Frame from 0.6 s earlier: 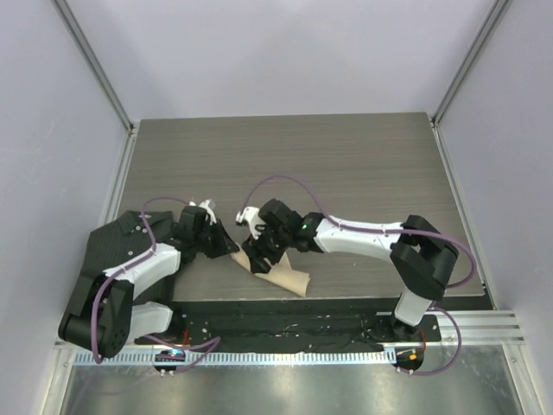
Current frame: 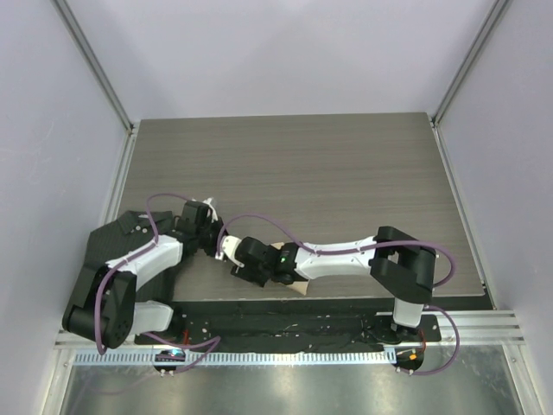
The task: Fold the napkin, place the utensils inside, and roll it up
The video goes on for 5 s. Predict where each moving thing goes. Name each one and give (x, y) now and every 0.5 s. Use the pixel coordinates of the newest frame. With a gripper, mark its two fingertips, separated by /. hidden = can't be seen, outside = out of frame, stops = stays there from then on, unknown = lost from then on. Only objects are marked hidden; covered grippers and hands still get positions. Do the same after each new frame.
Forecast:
rolled beige napkin: (273, 269) (271, 265) (270, 262) (273, 262) (272, 264) (272, 264) (273, 262) (274, 258) (275, 255) stops
robot's left gripper: (236, 249)/(238, 249) (225, 247)/(240, 241) (215, 243)/(231, 237) (220, 249)/(235, 244) (231, 251)/(236, 249) (234, 252)/(235, 252) (236, 251)/(236, 250) (238, 250)/(238, 250) stops
robot's right gripper: (253, 273)/(260, 257) (256, 267)/(263, 253) (256, 263)/(261, 255) (255, 265)/(258, 262) (255, 265)/(258, 264) (256, 256)/(264, 251) (253, 272)/(262, 253) (257, 267)/(266, 247) (261, 263)/(269, 243) (264, 261)/(271, 240) (264, 259)/(270, 240)

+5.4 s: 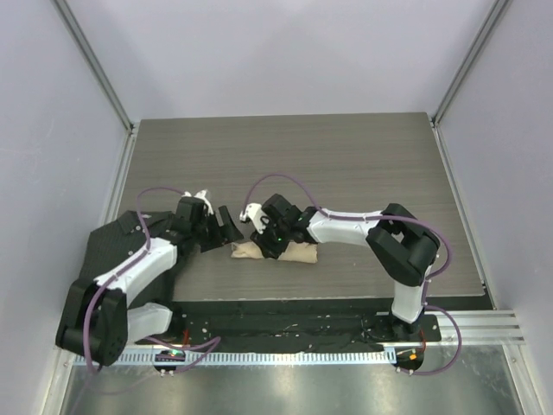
rolled beige napkin: (276, 252) (278, 250) (279, 252) (279, 255) (279, 256) (278, 257) (278, 259) (279, 258) (288, 238) (313, 217) (321, 210)
robot's left gripper: (222, 243)/(242, 236) (224, 246)/(240, 242) (228, 248)/(242, 244) (230, 247)/(241, 244) (233, 245)/(241, 243) (238, 244)/(239, 244) (239, 245)/(240, 245) (239, 246)/(241, 245) (219, 235)/(243, 225) (207, 223)/(231, 215) (203, 221)/(228, 215)
robot's right gripper: (265, 256)/(269, 247) (265, 252)/(270, 248) (266, 256)/(271, 251) (265, 258)/(270, 254) (265, 259)/(270, 254) (268, 260)/(279, 251) (264, 263)/(275, 243) (270, 264)/(275, 254) (284, 240)/(289, 238) (313, 213)/(319, 213) (313, 210)/(332, 211)

